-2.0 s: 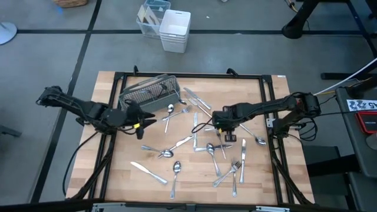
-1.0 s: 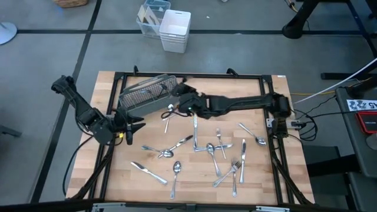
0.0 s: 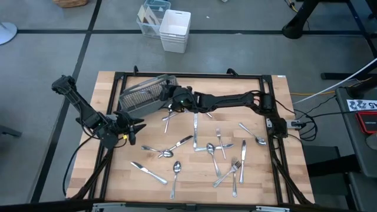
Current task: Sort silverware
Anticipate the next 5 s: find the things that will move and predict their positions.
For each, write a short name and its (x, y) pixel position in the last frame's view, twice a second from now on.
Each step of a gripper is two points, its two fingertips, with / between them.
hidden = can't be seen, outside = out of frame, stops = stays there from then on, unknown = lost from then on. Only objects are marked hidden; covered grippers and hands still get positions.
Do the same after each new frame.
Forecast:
robot's left gripper: (145, 120)/(146, 124) (145, 120)/(146, 124) (145, 120)/(146, 124) (145, 120)/(146, 124) (146, 129)/(147, 133) (153, 146)/(153, 151) (158, 148)/(158, 153) (160, 148)/(160, 153) (162, 147)/(162, 152) (165, 147)/(165, 151) (169, 147)/(169, 147)
robot's right gripper: (167, 86)/(167, 86) (163, 91)/(162, 91) (163, 90)/(160, 90) (160, 79)/(157, 79) (177, 64)/(176, 62) (198, 54)/(200, 52) (218, 57)/(221, 54) (213, 82)/(216, 79) (214, 101)/(216, 97) (233, 102)/(234, 99) (233, 112)/(235, 110)

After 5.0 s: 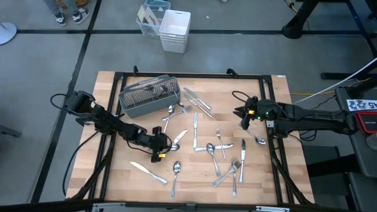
metal spoon: (164, 147) (169, 129) (170, 98) (173, 84) (176, 81) (176, 85) (174, 88) (173, 92) stops
wicker basket: (70, 1) (70, 1) (70, 1) (70, 1) (70, 1) (70, 1) (70, 1) (70, 1) (73, 2) (79, 3) (84, 4)
robot's left gripper: (169, 147)/(169, 147) (174, 127)/(174, 127) (177, 94)/(177, 94) (179, 78)/(179, 78) (182, 80)/(183, 81) (184, 83)/(184, 84) (184, 86)/(185, 87) (182, 83)/(182, 84) (182, 89)/(183, 91) (175, 113)/(175, 114) (172, 126)/(172, 127)
robot's right gripper: (233, 112)/(235, 110) (232, 112)/(234, 110) (230, 111)/(231, 108) (230, 111)/(231, 109) (230, 111)/(231, 108) (230, 111)/(231, 108) (230, 111)/(231, 108) (230, 111)/(231, 108) (224, 109)/(226, 106) (210, 107)/(211, 103) (189, 98)/(190, 94)

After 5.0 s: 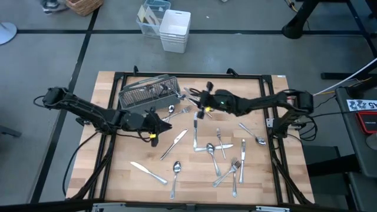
metal spoon: (173, 92) (173, 92) (173, 92) (173, 92) (172, 92) (168, 91) (166, 90) stops
wicker basket: (84, 4) (104, 12) (113, 18) stops
robot's left gripper: (172, 126)/(172, 127) (171, 127)/(172, 129) (174, 117)/(175, 119) (179, 104)/(180, 105) (179, 95)/(180, 96) (177, 101)/(178, 102) (166, 120)/(167, 121) (166, 118)/(168, 120) (168, 116)/(171, 119) (169, 117)/(170, 119) (171, 117)/(171, 118)
robot's right gripper: (189, 98)/(190, 94) (181, 96)/(182, 92) (179, 90)/(180, 87) (183, 85)/(185, 81) (186, 89)/(188, 85) (191, 93)/(192, 90) (193, 96)/(194, 92) (193, 100)/(193, 96) (195, 102)/(196, 99) stops

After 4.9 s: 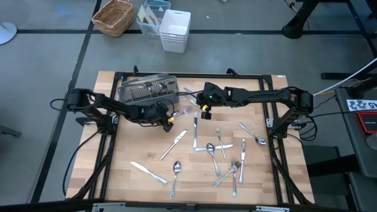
metal spoon: (168, 119) (170, 106) (170, 90) (169, 80) (172, 83) (175, 84) stops
robot's left gripper: (170, 118)/(170, 118) (176, 109)/(176, 109) (172, 87)/(172, 87) (174, 76)/(174, 76) (178, 81)/(178, 81) (179, 87)/(180, 87) stops
robot's right gripper: (197, 103)/(198, 99) (199, 104)/(199, 100) (209, 99)/(210, 95) (209, 98)/(210, 95) (209, 98)/(210, 95) (208, 99)/(209, 95) (208, 99)/(209, 95) (199, 82)/(200, 79) (186, 81)/(188, 77) (183, 80)/(184, 77) (184, 75)/(186, 72)

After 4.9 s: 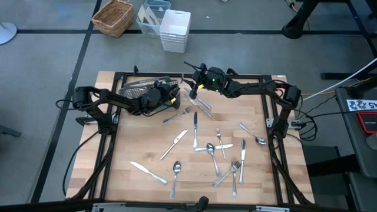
metal spoon: (176, 84) (176, 84) (176, 84) (175, 84) (174, 85) hidden hidden hidden hidden (169, 90) (169, 90)
robot's left gripper: (178, 87)/(180, 90) (178, 87)/(180, 90) (178, 87)/(180, 90) (178, 87)/(180, 90) (179, 87)/(181, 90) (179, 85)/(182, 88) (179, 84)/(182, 87) (179, 82)/(182, 85) (178, 82)/(181, 85) (170, 98)/(172, 101) (163, 123)/(164, 126)
robot's right gripper: (183, 79)/(185, 75) (188, 70)/(191, 68) (185, 73)/(186, 70) (180, 80)/(181, 77) (179, 80)/(180, 77) (173, 75)/(174, 72) (173, 78)/(174, 75) (171, 82)/(172, 78) (172, 79)/(173, 76) (193, 86)/(194, 83) (205, 126)/(207, 124)

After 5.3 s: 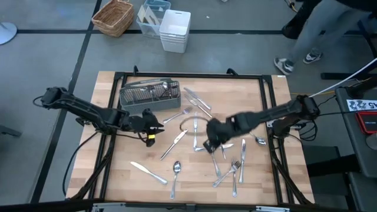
metal spoon: (213, 158) (213, 158) (213, 158) (213, 158) (212, 157) (204, 146) (189, 120) (174, 94) (166, 80) (167, 84) (168, 89)
robot's left gripper: (164, 127)/(164, 130) (164, 130)/(164, 133) (164, 130)/(164, 133) (164, 130)/(164, 133) (163, 126)/(164, 129) (156, 120)/(157, 124) (148, 116)/(149, 120) stops
robot's right gripper: (210, 145)/(213, 142) (215, 159)/(218, 157) (213, 156)/(216, 154) (211, 155)/(214, 153) (212, 153)/(213, 153) (204, 143)/(205, 142) (173, 106)/(174, 106) (163, 82)/(163, 82) (167, 75)/(167, 75) (171, 82)/(171, 81) (171, 84)/(173, 81)

